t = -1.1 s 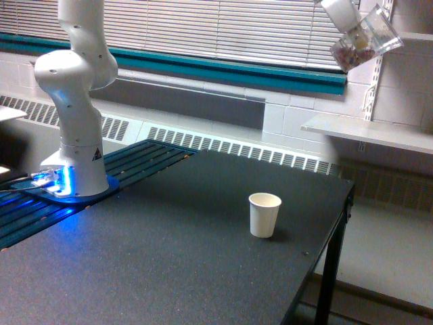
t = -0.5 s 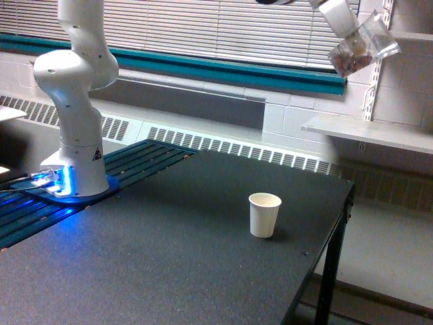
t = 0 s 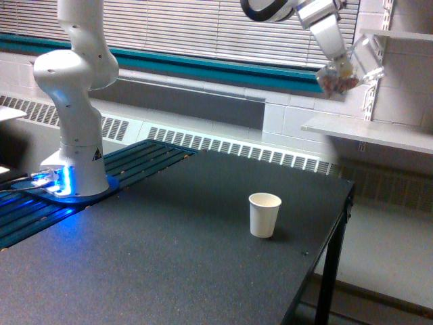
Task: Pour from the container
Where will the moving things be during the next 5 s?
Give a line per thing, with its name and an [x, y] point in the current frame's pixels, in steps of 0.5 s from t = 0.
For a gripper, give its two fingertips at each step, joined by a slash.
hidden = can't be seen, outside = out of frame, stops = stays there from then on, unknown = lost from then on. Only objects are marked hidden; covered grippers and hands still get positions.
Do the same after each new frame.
clear plastic cup: [351, 68] [333, 91] [309, 119] [287, 139] [269, 152] [254, 165] [248, 171] [242, 176] [242, 178] [246, 177] [245, 178]
small reddish beans: [336, 83] [319, 106] [296, 133] [274, 151] [257, 163] [243, 176] [238, 181] [232, 185] [233, 187] [238, 186] [243, 188]
gripper: [347, 73]/[347, 73] [329, 96]/[329, 95] [307, 122]/[307, 122] [285, 142]/[285, 142] [266, 156]/[266, 155] [254, 167]/[254, 167] [245, 174]/[245, 173] [240, 178]/[240, 177] [239, 180]/[239, 180] [245, 178]/[244, 177] [244, 179]/[243, 178]

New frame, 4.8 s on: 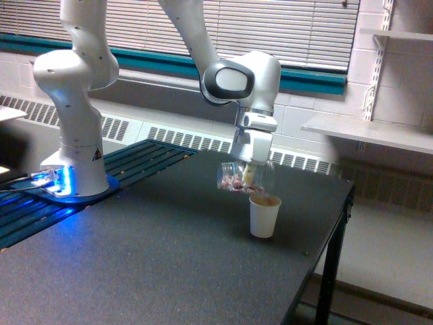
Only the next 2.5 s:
small reddish beans: [242, 186] [246, 190] [260, 202] hidden hidden hidden
gripper: [244, 178]/[244, 178] [243, 179]/[242, 179] [243, 178]/[243, 177] [246, 177]/[245, 177] [245, 176]/[244, 175] [242, 167]/[241, 167]

